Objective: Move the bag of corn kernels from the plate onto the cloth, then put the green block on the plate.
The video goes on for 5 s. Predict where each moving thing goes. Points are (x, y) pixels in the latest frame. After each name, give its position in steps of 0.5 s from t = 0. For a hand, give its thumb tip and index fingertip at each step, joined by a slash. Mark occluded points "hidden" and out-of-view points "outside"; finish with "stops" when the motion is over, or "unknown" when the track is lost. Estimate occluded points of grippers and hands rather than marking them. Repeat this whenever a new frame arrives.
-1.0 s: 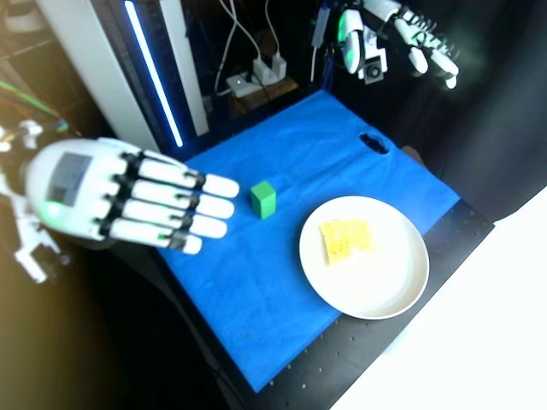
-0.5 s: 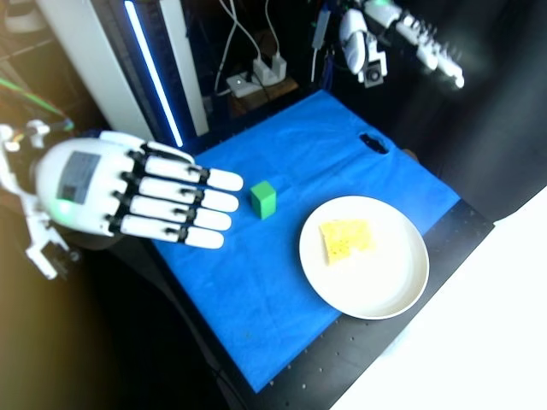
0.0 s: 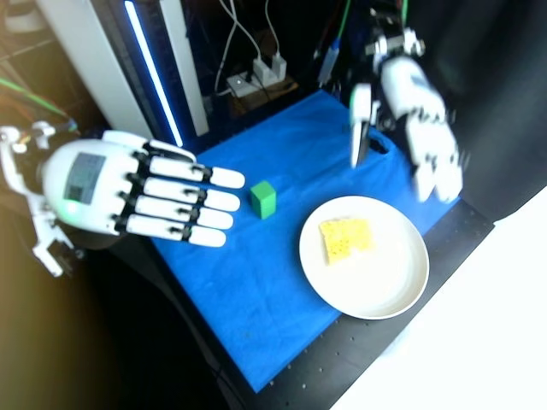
yellow bag of corn kernels: (346, 239) (345, 234) (344, 229) (344, 208) (347, 165) (317, 126) (301, 149) (294, 159) (294, 159) hidden hidden
left robot hand: (196, 161)/(244, 180) (196, 164)/(244, 183) (196, 166)/(244, 185) (195, 169)/(243, 188) (194, 170)/(242, 190) (195, 168)/(243, 193) (197, 165)/(245, 189) (214, 171)/(265, 185) (242, 181)/(297, 181) (268, 182)/(319, 178) (294, 181)/(339, 175)
right robot hand: (354, 166)/(422, 199) (346, 184)/(397, 216) (338, 202)/(372, 233) (334, 197)/(358, 224) (335, 158)/(360, 177) (306, 119)/(327, 135) (290, 105)/(341, 137) (297, 102)/(363, 132) (321, 104)/(389, 121) (327, 105)/(394, 118) (329, 106)/(395, 118)

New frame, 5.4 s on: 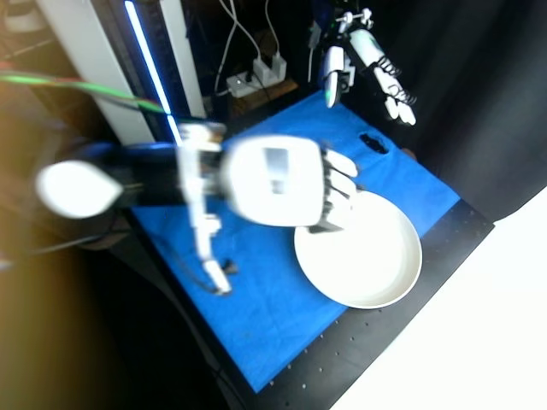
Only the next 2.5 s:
green block: hidden hidden (339, 240) (339, 235) (338, 230) (338, 227)
left robot hand: (315, 179)/(355, 173) (340, 224)/(363, 214) (344, 220)/(400, 218) (289, 182)/(348, 180) (234, 143)/(295, 142) (201, 120)/(264, 119)
right robot hand: (330, 106)/(395, 117) (327, 108)/(393, 120) (327, 108)/(392, 120) (334, 97)/(405, 100) (342, 85)/(418, 79) (346, 79)/(426, 67)

